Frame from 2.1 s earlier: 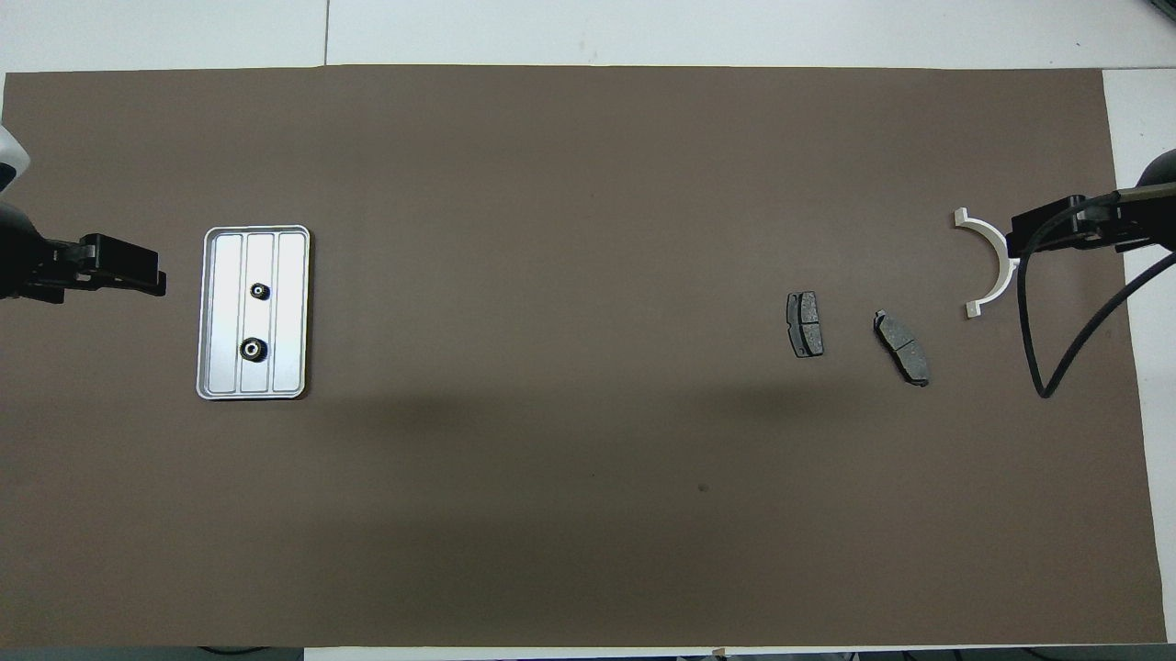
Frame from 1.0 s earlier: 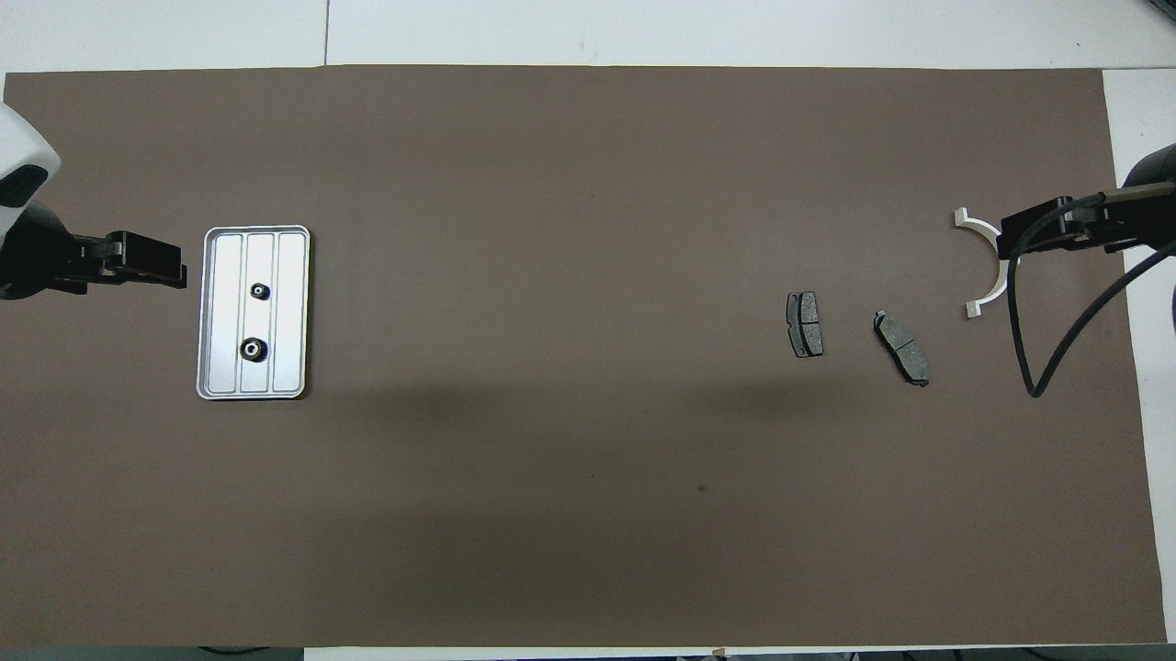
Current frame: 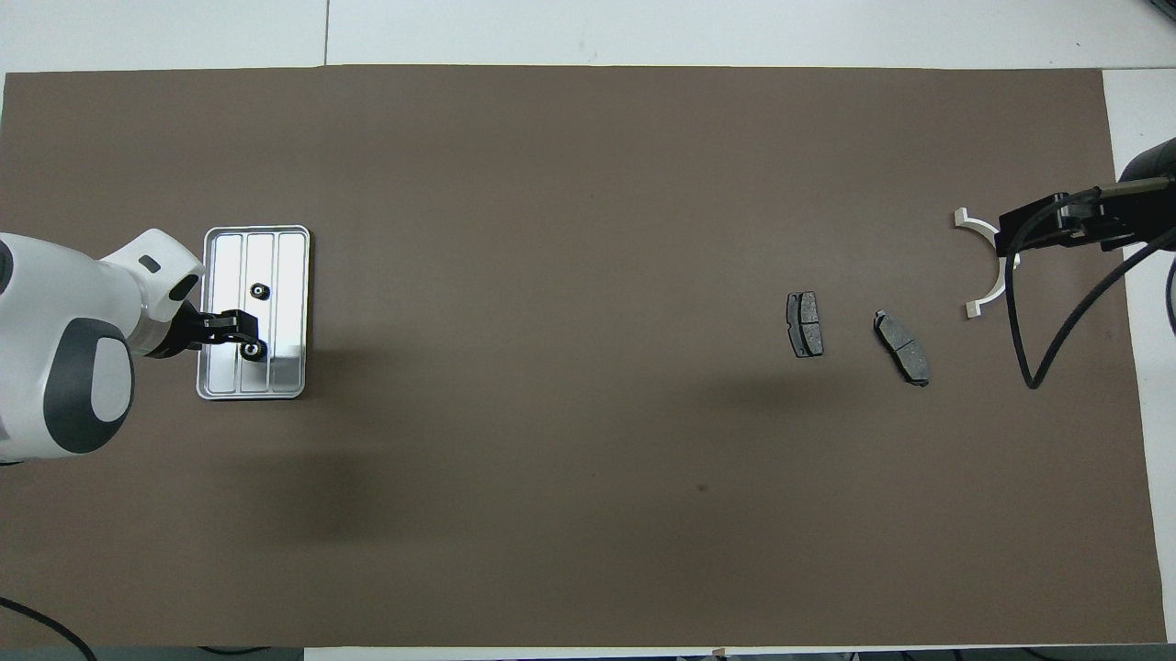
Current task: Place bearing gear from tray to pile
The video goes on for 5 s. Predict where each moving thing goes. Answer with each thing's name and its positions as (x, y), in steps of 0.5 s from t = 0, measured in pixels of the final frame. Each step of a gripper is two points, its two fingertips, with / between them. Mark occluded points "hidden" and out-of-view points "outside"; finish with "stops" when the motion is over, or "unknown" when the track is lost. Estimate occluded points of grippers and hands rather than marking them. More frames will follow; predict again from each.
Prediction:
larger black bearing gear: (254, 349) (254, 349) (254, 349) (254, 349) hidden hidden hidden hidden hidden (524, 316) (524, 316)
robot's left gripper: (248, 332)/(194, 339) (262, 342)/(221, 346) (268, 344)/(228, 349) (266, 345)/(232, 349) (263, 341)/(239, 345) (374, 290)/(350, 300) (507, 282)/(486, 294) (535, 307)/(515, 319) (536, 306)/(505, 326) (415, 273)/(353, 299) (264, 273)/(203, 288)
robot's right gripper: (1105, 239)/(1004, 244) (1113, 240)/(1011, 246) (1124, 248)/(1021, 253) (1158, 235)/(1047, 242) (1174, 255)/(1061, 261) (1172, 252)/(1056, 260) (1170, 252)/(1056, 260) (1143, 252)/(1035, 260) (1051, 225)/(959, 231) (890, 222)/(808, 221) (783, 240)/(708, 227)

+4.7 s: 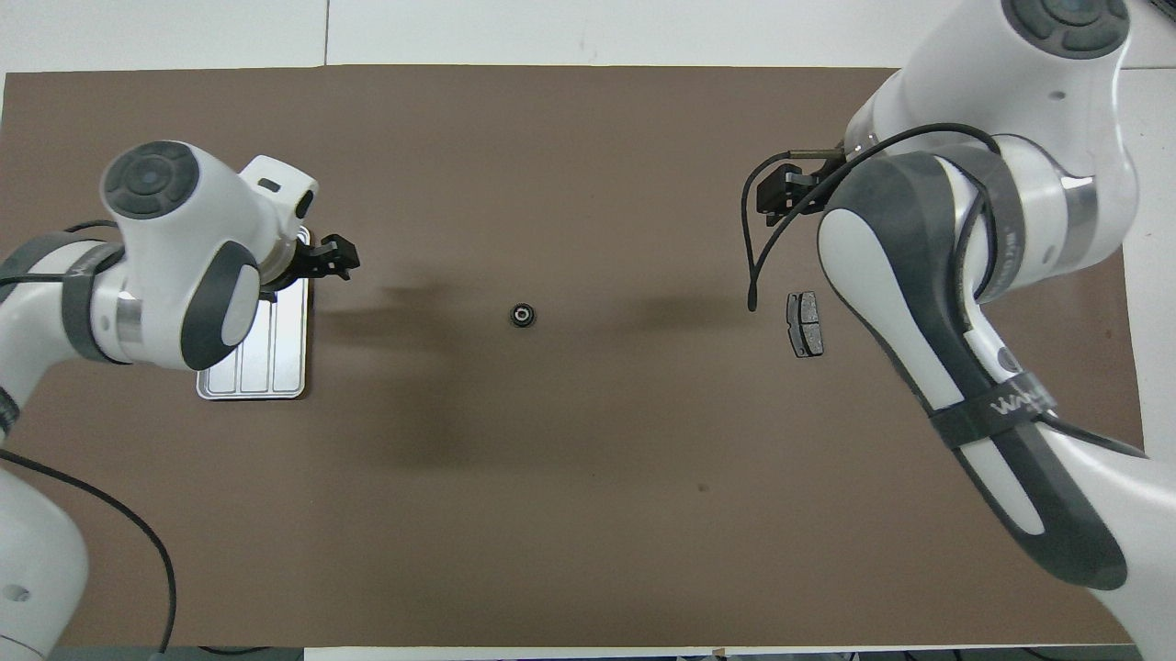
robot's left gripper: (340, 270)/(275, 292) (265, 273)/(211, 286) (275, 288)/(234, 298) (272, 292)/(239, 301) (272, 288)/(239, 297) (273, 287)/(240, 295) (267, 288)/(251, 292) (250, 288)/(233, 292) (241, 285)/(225, 290) (267, 271)/(251, 278) (413, 275)/(398, 284)
robot's right gripper: (852, 222)/(773, 218) (750, 253)/(677, 239) (641, 290)/(575, 270) (584, 303)/(524, 278) (565, 319)/(507, 296) (552, 326)/(499, 306) (548, 327)/(501, 310) (543, 320)/(511, 307) (538, 316)/(516, 308) (561, 296)/(539, 288) (669, 222)/(645, 216)

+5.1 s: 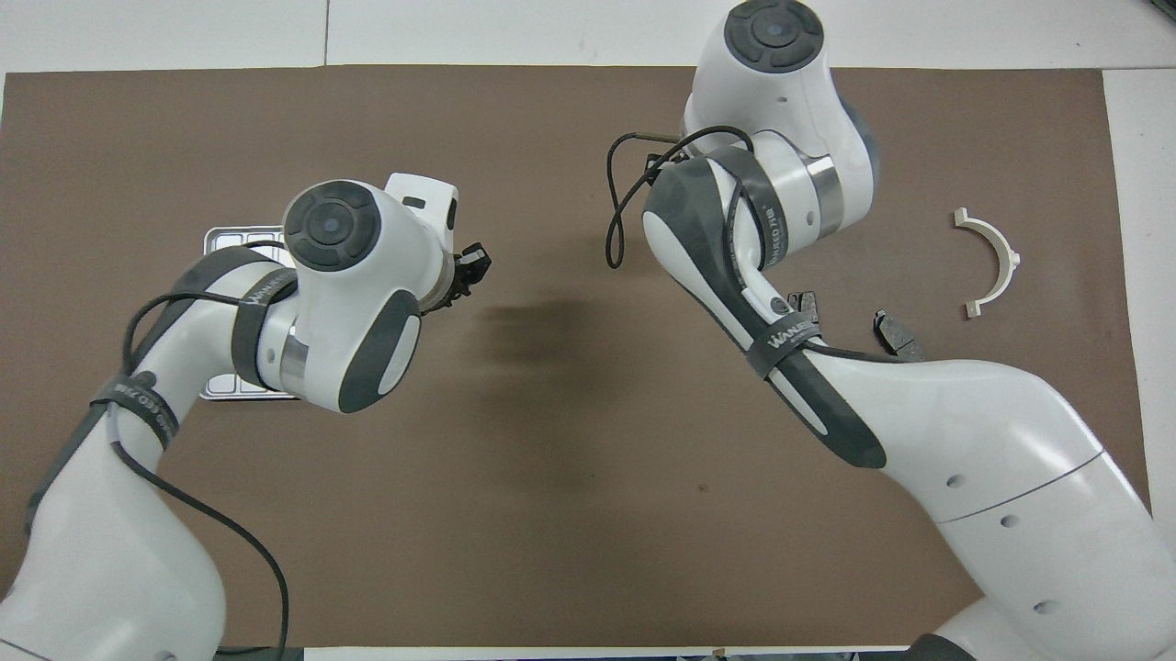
robot's left gripper: (458, 285)/(444, 294) (516, 292)/(503, 301) (527, 303)/(514, 312) (531, 301)/(511, 316) (473, 248)/(419, 288) (243, 250)/(166, 285) (173, 283)/(86, 316) (159, 287)/(73, 317) (163, 287)/(77, 317) (166, 293)/(78, 322) (149, 293)/(57, 323)
robot's right gripper: (706, 210)/(681, 205) (819, 180)/(792, 178) (885, 183)/(858, 183) (872, 197)/(848, 197) (865, 199)/(842, 198) (863, 199)/(841, 198) (873, 189)/(830, 188) (817, 193)/(747, 182) (666, 252)/(602, 223) (566, 307)/(511, 273) (556, 319)/(502, 287)

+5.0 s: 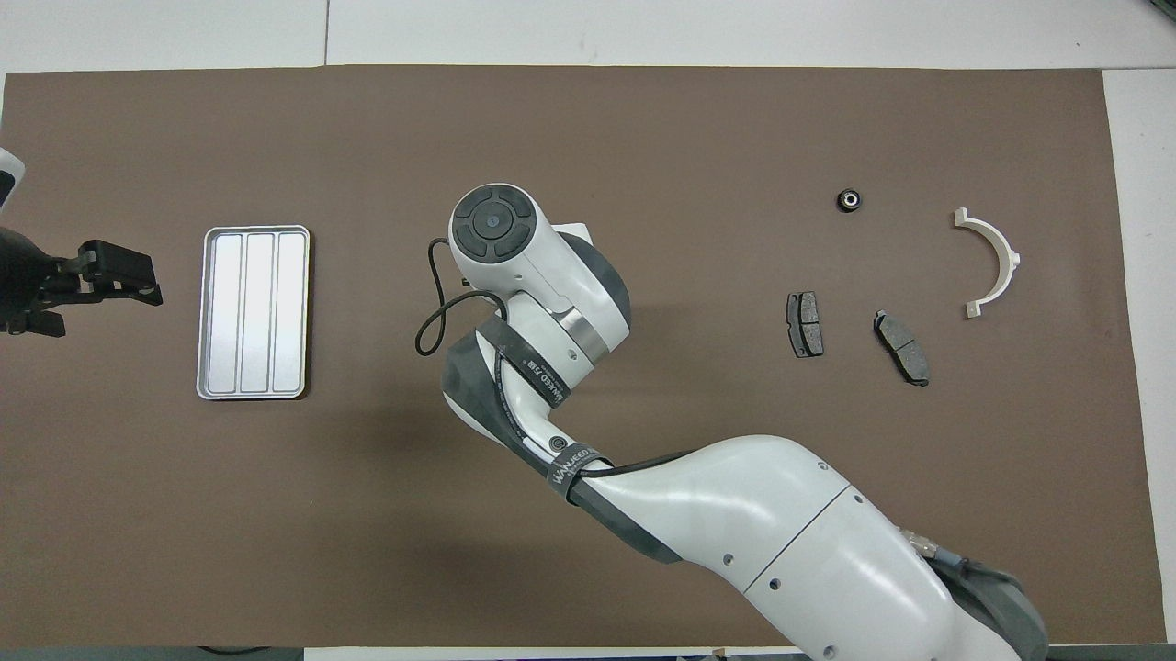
robot's left gripper: (149, 293)/(57, 323) (151, 293)/(59, 323) (147, 293)/(54, 323) (148, 293)/(56, 323) (148, 293)/(56, 323) (148, 293)/(56, 323) (148, 293)/(56, 323) (148, 293)/(56, 323) (146, 295)/(53, 325) (117, 306)/(17, 331) (112, 299)/(9, 312)
robot's right gripper: (556, 319)/(502, 287) (561, 324)/(508, 294) (555, 324)/(511, 299) (544, 324)/(510, 305) (534, 318)/(515, 308) (532, 316)/(519, 309) (644, 247)/(628, 242) (827, 183)/(809, 181) (951, 182)/(933, 182) (931, 192)/(914, 193) (920, 196)/(905, 197)

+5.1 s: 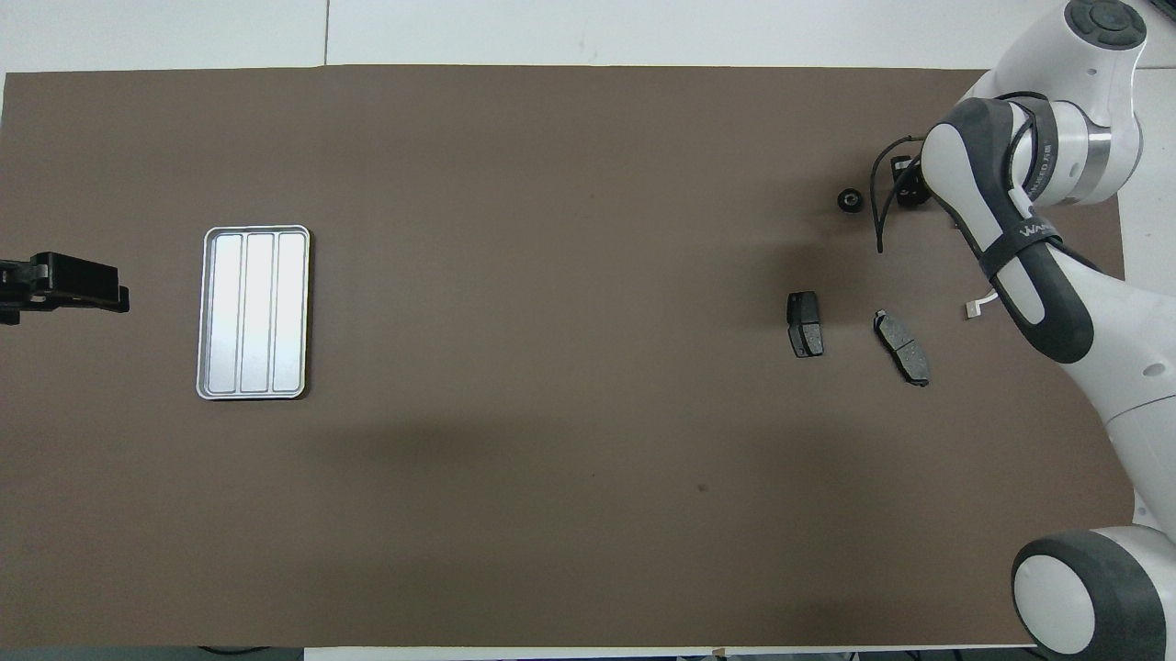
robot's left gripper: (115, 299)/(11, 311) (143, 300)/(40, 308) stops
robot's right gripper: (920, 197)/(904, 197) (919, 199)/(903, 199) (938, 188)/(898, 189) (1007, 160)/(928, 165) (1123, 157)/(1016, 166) (1164, 190)/(1054, 210) (1171, 262)/(1064, 278) (1155, 243)/(1052, 254) (1153, 242)/(1048, 250) (1143, 241)/(1040, 248) (1139, 245)/(1036, 245)

